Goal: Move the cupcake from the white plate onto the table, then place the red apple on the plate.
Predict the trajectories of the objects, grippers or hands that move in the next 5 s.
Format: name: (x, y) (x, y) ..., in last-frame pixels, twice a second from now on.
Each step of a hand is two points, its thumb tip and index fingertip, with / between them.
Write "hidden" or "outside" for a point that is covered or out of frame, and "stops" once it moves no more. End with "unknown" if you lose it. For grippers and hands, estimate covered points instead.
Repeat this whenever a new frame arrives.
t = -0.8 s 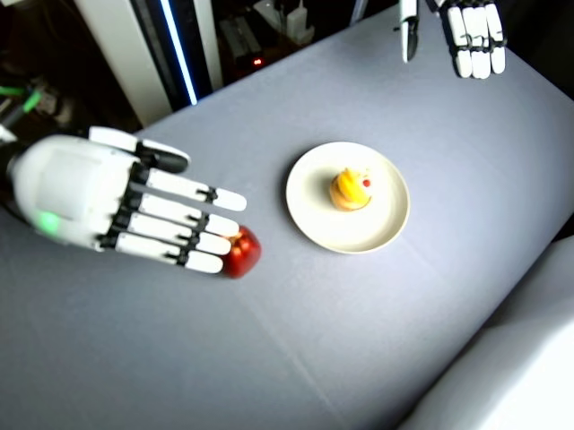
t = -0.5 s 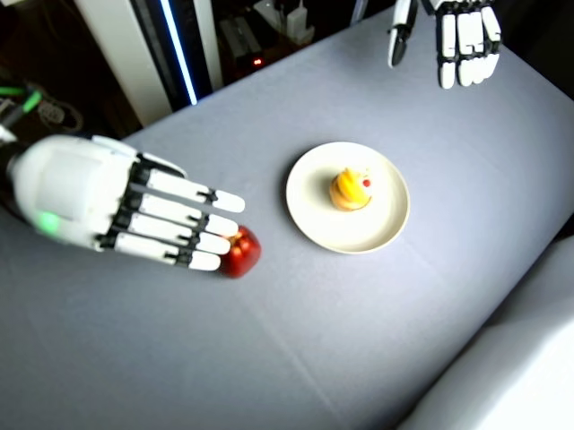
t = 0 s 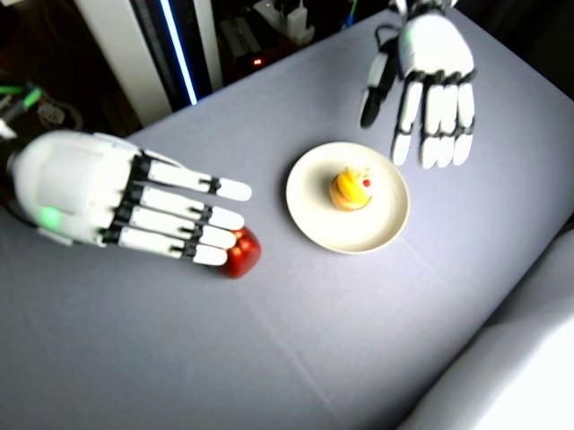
yellow frosted cupcake: (351, 189) (351, 189) (353, 184) (370, 162) (407, 125) (405, 121) (409, 122) (407, 126) stops
left robot hand: (187, 175)/(249, 193) (211, 161)/(271, 173) (225, 152)/(287, 161) (217, 155)/(286, 168) (220, 157)/(284, 175) (218, 160)/(280, 178) (214, 164)/(275, 181) (202, 183)/(270, 191) (204, 212)/(272, 216) (211, 232)/(265, 244) (278, 194)/(325, 204)
right robot hand: (365, 125)/(398, 163) (341, 149)/(372, 195) (329, 166)/(356, 210) (353, 159)/(370, 181) (389, 123)/(402, 143) (385, 120)/(400, 141) (389, 113)/(416, 144) (393, 99)/(436, 127) (388, 80)/(453, 97) (382, 68)/(459, 74) (383, 68)/(462, 71)

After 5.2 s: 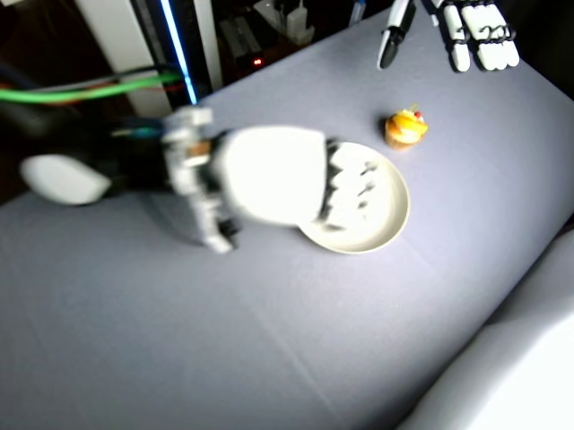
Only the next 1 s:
left robot hand: (323, 168)/(370, 172) (329, 171)/(379, 172) (335, 173)/(389, 171)

